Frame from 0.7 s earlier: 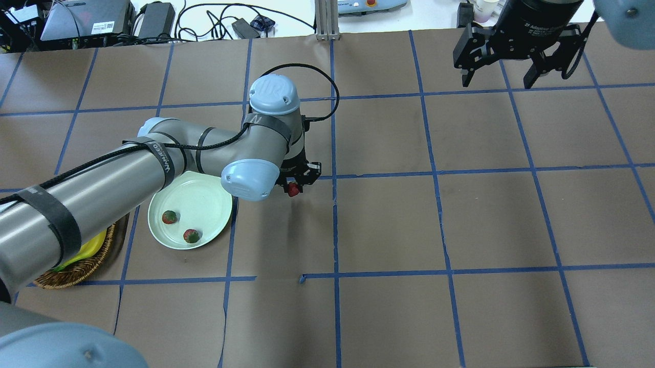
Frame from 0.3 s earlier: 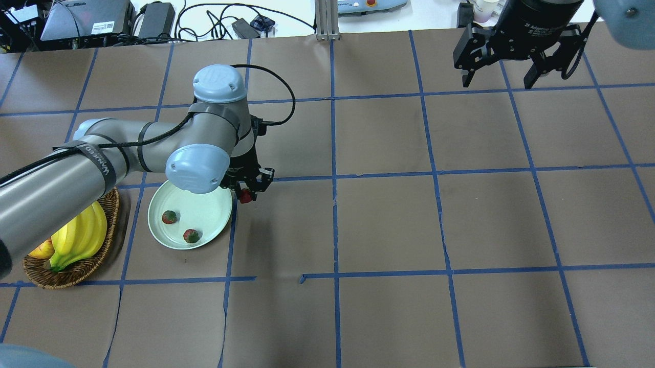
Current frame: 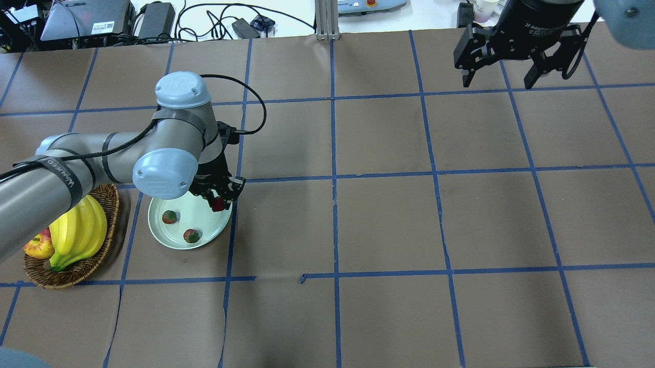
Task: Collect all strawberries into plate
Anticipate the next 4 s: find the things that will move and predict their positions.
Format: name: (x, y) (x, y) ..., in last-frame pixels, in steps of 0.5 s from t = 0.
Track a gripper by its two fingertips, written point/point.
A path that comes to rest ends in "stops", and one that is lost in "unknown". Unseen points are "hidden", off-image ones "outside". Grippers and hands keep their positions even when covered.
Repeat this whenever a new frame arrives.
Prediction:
red strawberry: (217, 203) (200, 216) (193, 221) stops
robot's left gripper: (212, 205)/(225, 207) (195, 207)/(210, 209) (174, 169)/(213, 175) (157, 118)/(204, 121) (154, 106)/(207, 106) (159, 109)/(212, 106) (147, 126)/(202, 123) (132, 118)/(189, 117) (134, 110)/(190, 110)

